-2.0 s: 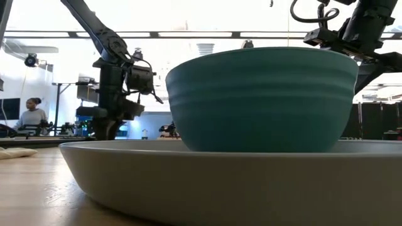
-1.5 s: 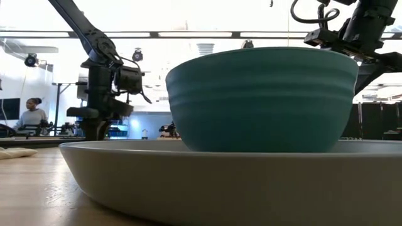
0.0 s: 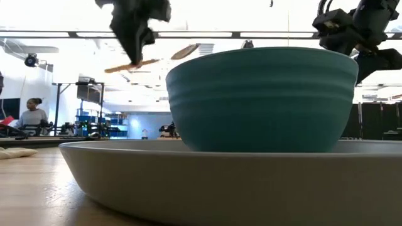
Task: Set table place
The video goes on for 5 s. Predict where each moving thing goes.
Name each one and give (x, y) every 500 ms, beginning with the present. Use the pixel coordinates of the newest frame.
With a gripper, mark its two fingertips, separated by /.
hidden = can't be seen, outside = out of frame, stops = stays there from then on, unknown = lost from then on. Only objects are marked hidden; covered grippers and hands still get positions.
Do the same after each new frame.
spoon with wooden handle: (153, 60) (158, 28) (170, 19) (186, 23) (202, 28) (211, 35) (217, 36) (220, 45) (196, 89) (219, 109) (219, 109)
robot's left gripper: (140, 66)/(139, 65) (146, 32)/(145, 31) (144, 23)/(142, 21) (164, 33)/(162, 31) (172, 37)/(171, 35) (173, 40)/(170, 37) (176, 46)/(173, 42) (178, 37)/(176, 33) (193, 28)/(192, 24) (201, 7)/(200, 3) outside
robot's right gripper: (331, 81)/(347, 90) (327, 39)/(334, 51) outside outside outside (295, 5)/(295, 6) outside (293, 44)/(293, 44) (301, 72)/(301, 72) (287, 53)/(287, 53) outside

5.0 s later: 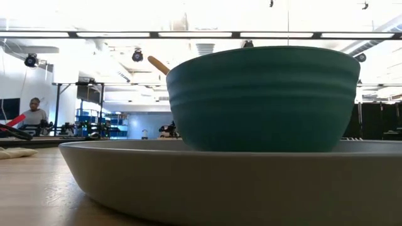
robot's left gripper: outside outside outside outside outside (85, 32)/(82, 27) (81, 30)/(77, 26) (82, 36)/(79, 31) stops
robot's right gripper: outside outside outside outside outside outside (350, 16)/(350, 16) (362, 48)/(362, 48) (363, 58)/(362, 59) stops

